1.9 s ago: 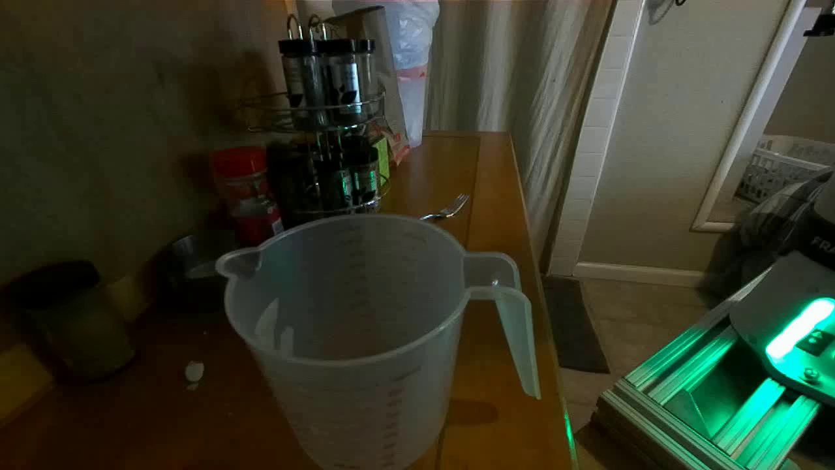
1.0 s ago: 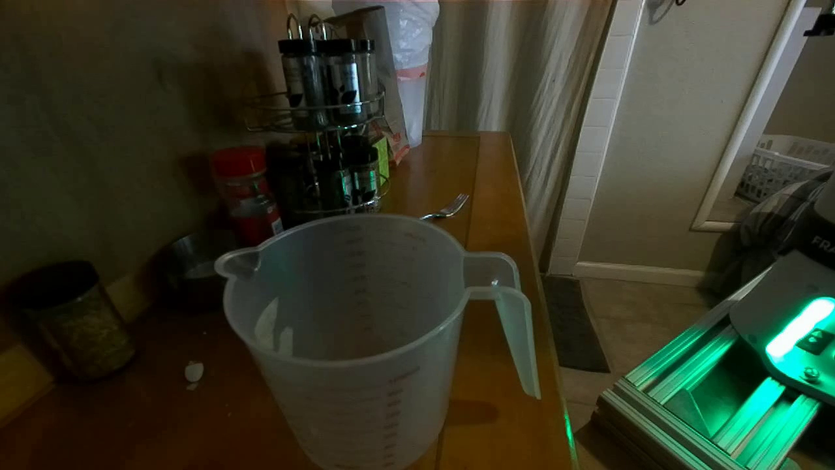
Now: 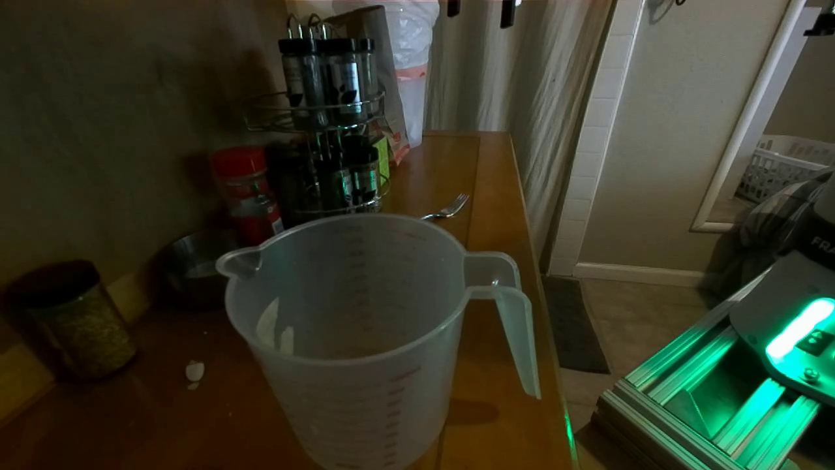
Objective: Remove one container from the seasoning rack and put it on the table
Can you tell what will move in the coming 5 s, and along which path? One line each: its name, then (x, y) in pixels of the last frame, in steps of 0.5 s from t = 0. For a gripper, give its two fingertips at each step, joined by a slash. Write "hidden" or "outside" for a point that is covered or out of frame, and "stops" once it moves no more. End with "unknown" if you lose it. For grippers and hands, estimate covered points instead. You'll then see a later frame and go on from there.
gripper: (508, 26)/(459, 18) (466, 57)/(423, 27) (463, 68)/(420, 37) (435, 99)/(390, 65) (423, 111)/(382, 83) (407, 110)/(377, 88) (386, 100)/(381, 96) (382, 98)/(380, 97) (380, 99)/(378, 98) (405, 112)/(377, 95) (426, 93)/(364, 52)

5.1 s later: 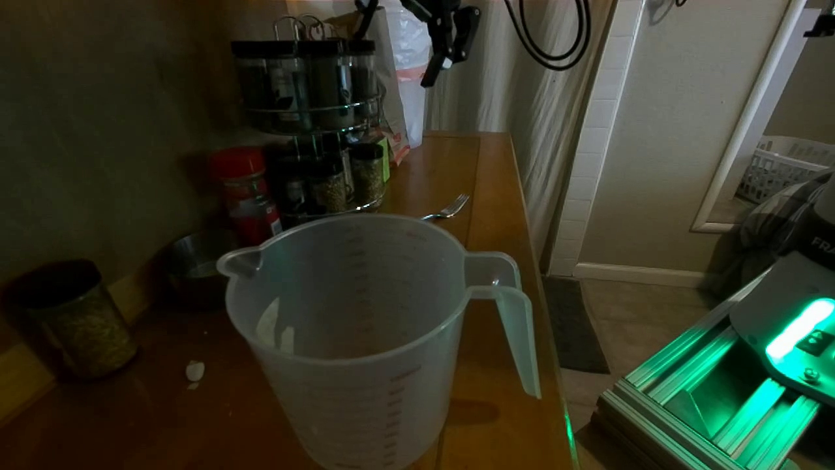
small spice jar with black lid: (360, 74) (359, 76) (359, 76) (359, 76) (359, 76) (359, 76) (359, 76) (361, 75) (366, 70) (398, 60) (430, 49)
gripper: (427, 86)/(364, 43) (436, 56)/(379, 19) (423, 43)/(369, 23) (396, 30)/(342, 14) (379, 41)/(329, 34) (368, 51)/(332, 48) (386, 51)/(332, 47) (388, 56)/(343, 54) (377, 53)/(346, 51) outside outside

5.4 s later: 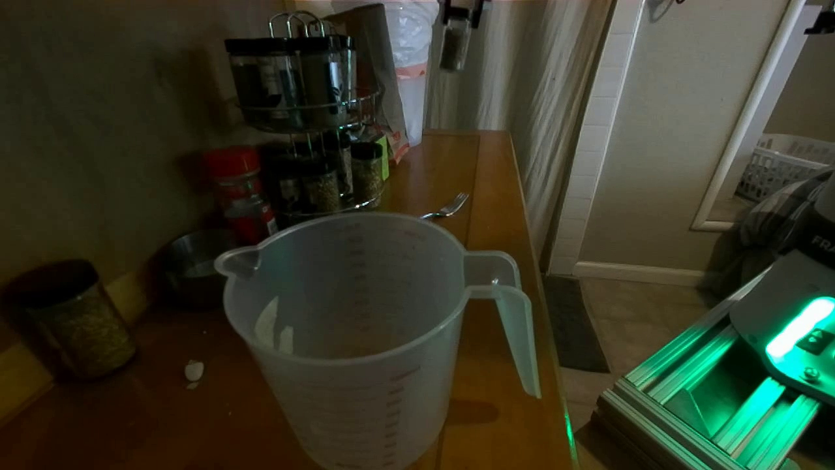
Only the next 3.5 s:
small spice jar with black lid: (455, 40) (456, 98) (457, 125) (458, 136) (459, 145) stops
gripper: (473, 30)/(447, 27) (471, 97)/(447, 97) (467, 113)/(443, 113) (470, 126)/(447, 127) (473, 132)/(449, 134) (473, 133)/(447, 134) (474, 108)/(429, 109) (488, 66)/(438, 66)

